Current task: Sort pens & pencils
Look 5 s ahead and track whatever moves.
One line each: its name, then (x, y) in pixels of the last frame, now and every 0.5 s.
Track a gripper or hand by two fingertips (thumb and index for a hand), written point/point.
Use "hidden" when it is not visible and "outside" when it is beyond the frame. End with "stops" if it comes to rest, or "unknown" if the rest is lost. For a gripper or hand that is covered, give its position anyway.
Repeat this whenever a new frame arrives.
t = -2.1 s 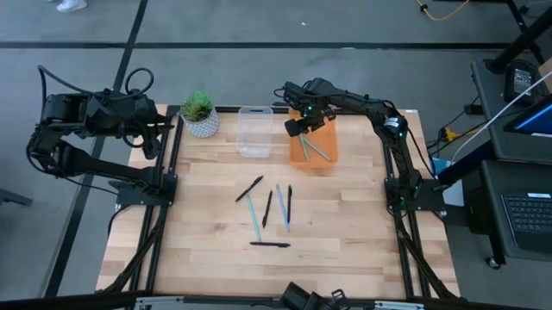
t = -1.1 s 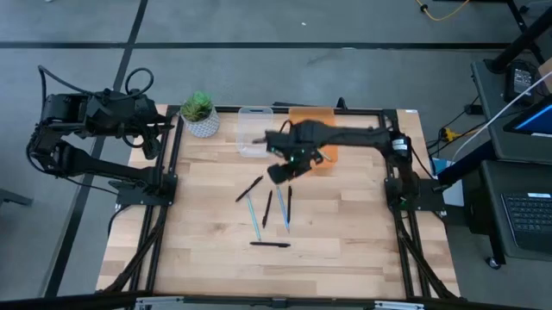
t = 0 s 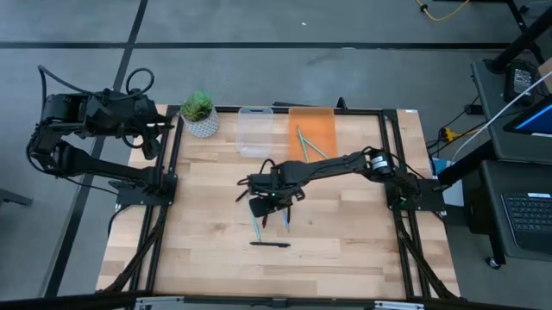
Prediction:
robot's right gripper: (270, 213)/(277, 210) (275, 206)/(282, 203) (277, 206)/(283, 203) (276, 203)/(283, 201) (278, 205)/(284, 203) (278, 205)/(284, 203) (279, 204)/(282, 203) stops

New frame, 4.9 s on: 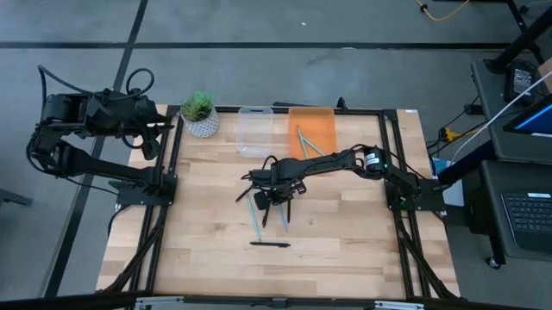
light blue pencil: (281, 208) (282, 208) (282, 208) (283, 208) (283, 208) (283, 208) (284, 208) (285, 208) (285, 208) (285, 205) (288, 197)
robot's right gripper: (277, 206)/(280, 205) (278, 206)/(279, 206) (279, 206)/(280, 205) (280, 204)/(280, 204) (278, 204)/(281, 203) (278, 204)/(282, 202) (279, 205)/(283, 203) (281, 204)/(282, 204) (281, 205)/(282, 204) (281, 203)/(282, 202) (285, 194)/(287, 193)

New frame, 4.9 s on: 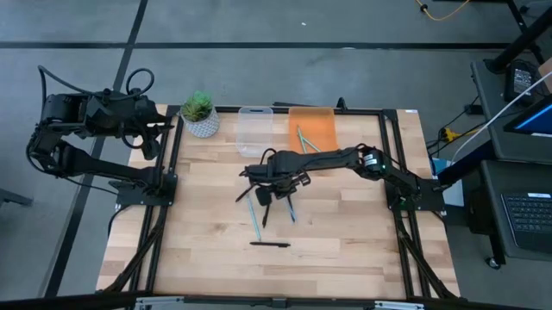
light blue pencil: (286, 199) (293, 189) (294, 187) (295, 171) (307, 134) (314, 129) (316, 130) (315, 131) (313, 130) (311, 128) (319, 133)
robot's right gripper: (283, 196)/(285, 195) (289, 184)/(290, 183) (289, 180)/(290, 180) (290, 170)/(291, 169) (302, 130)/(304, 129) (310, 121)/(311, 120) (317, 133)/(319, 132) (314, 128)/(315, 127) (311, 127)/(313, 126) stops

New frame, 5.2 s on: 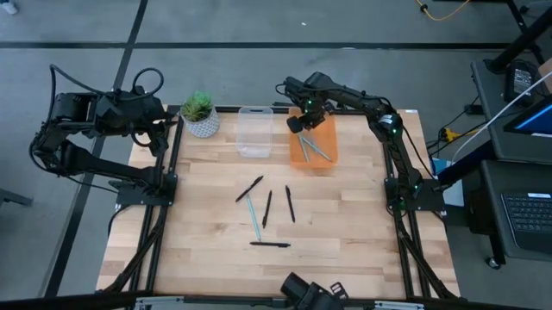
robot's left gripper: (175, 117)/(178, 122) (175, 117)/(177, 122) (176, 120)/(178, 125) (177, 122)/(179, 128) (183, 138)/(184, 144) (197, 180)/(196, 185) (227, 197)/(226, 202) (236, 207)/(233, 211) (247, 207)/(243, 210) (251, 211)/(246, 213) (257, 210)/(253, 212)
robot's right gripper: (308, 131)/(312, 129) (299, 148)/(303, 146) (294, 189)/(298, 186) (272, 204)/(277, 201) (274, 186)/(278, 183) (292, 142)/(296, 140) (309, 102)/(314, 100) (302, 106)/(306, 104) (306, 96)/(310, 95) (297, 81)/(300, 80) (297, 78)/(300, 77)

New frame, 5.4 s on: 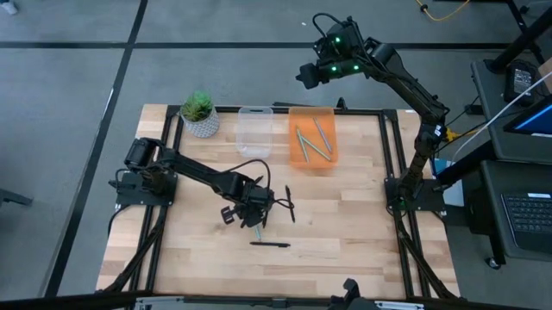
teal pencil: (254, 217) (253, 217) (252, 218) (251, 218) (251, 218) (251, 217) (251, 216) hidden hidden hidden (265, 192)
robot's left gripper: (257, 212)/(252, 214) (257, 212)/(253, 214) (257, 214)/(252, 217) (254, 215)/(250, 217) (255, 215)/(251, 217) (253, 216)/(253, 217) (250, 215)/(249, 215) (246, 214)/(246, 214) (250, 213)/(249, 213) (249, 206)/(248, 207) (260, 186)/(259, 187)
robot's right gripper: (296, 78)/(299, 77) (296, 79)/(299, 77) (295, 78)/(298, 77) (294, 75)/(297, 74) (294, 74)/(296, 73) (294, 74)/(296, 73) (294, 74)/(296, 73) (294, 74)/(296, 73) (294, 75)/(297, 74) (298, 71)/(301, 71) (305, 64)/(308, 64)

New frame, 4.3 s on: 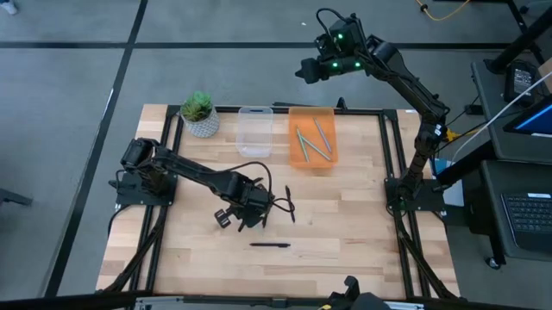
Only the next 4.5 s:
teal pencil: hidden (265, 192) hidden hidden hidden hidden (311, 108) (311, 93) (306, 81) (299, 71)
human hand: outside outside outside (361, 303)/(368, 293) (365, 299)/(373, 289) (372, 292)/(380, 281) (379, 285)/(387, 274) (378, 285)/(386, 274) (375, 283)/(382, 273) (365, 286)/(372, 276)
robot's left gripper: (248, 211)/(247, 212) (255, 195)/(254, 196) (267, 174)/(266, 174) (283, 157)/(283, 158) (300, 135)/(300, 136) (308, 123)/(308, 124) (315, 108)/(315, 109) (312, 92)/(313, 93) (307, 82)/(307, 82) (301, 73)/(301, 73)
robot's right gripper: (296, 74)/(298, 73) (302, 67)/(304, 67) (312, 59)/(315, 59) (320, 56)/(323, 56) (329, 53)/(332, 53) (339, 48)/(343, 48) (340, 47)/(344, 47) (340, 47)/(344, 47) (334, 43)/(337, 42) (328, 40)/(331, 38)

